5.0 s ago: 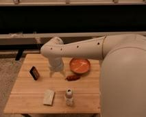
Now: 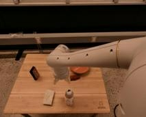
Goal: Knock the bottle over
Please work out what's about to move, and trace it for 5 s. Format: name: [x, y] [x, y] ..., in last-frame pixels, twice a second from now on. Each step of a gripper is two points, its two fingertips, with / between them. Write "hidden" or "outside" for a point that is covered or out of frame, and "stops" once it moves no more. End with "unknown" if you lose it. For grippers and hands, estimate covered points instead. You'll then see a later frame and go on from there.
robot's right gripper: [55, 83]/[69, 81] [55, 83]/[70, 81] [56, 83]/[70, 82] [56, 84]/[71, 82] [57, 84]/[71, 82] [57, 84]/[72, 83] [57, 84]/[72, 82] stops

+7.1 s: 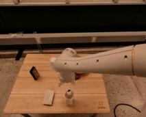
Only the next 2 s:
robot's right gripper: [59, 84]/[74, 82] [60, 84]/[74, 82] [59, 86]/[74, 83] [56, 91]/[71, 87] [54, 97]/[69, 93]

